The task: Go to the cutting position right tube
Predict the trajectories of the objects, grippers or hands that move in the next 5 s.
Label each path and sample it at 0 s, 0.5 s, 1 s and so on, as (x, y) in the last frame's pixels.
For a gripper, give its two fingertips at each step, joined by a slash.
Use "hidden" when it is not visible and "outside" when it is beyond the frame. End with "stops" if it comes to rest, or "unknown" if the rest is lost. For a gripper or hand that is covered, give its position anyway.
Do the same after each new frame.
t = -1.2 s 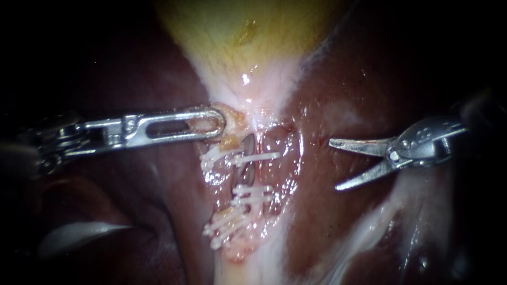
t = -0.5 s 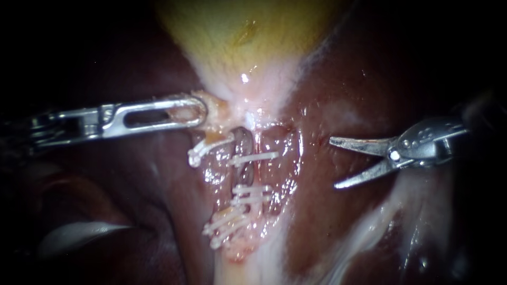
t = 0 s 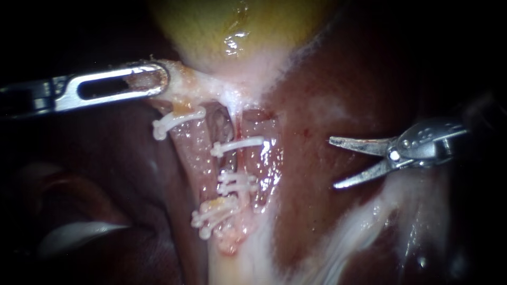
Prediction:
left gripper: (169, 78)/(167, 82) (172, 82)/(171, 86) (175, 85)/(174, 89) (177, 86)/(175, 90) stops
right gripper: (330, 140)/(334, 186) (314, 141)/(314, 186) (298, 143)/(295, 185) (278, 148)/(274, 183) (262, 155)/(256, 182) (249, 159)/(240, 179) (238, 161)/(227, 181) (230, 163)/(223, 184) (222, 165)/(222, 189) (215, 168)/(218, 194) (210, 166)/(214, 192)

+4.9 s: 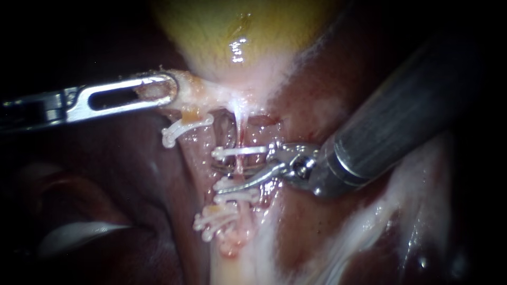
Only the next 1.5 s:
right gripper: (212, 166)/(215, 192) (204, 166)/(210, 192) (197, 166)/(205, 192) (193, 165)/(201, 192)

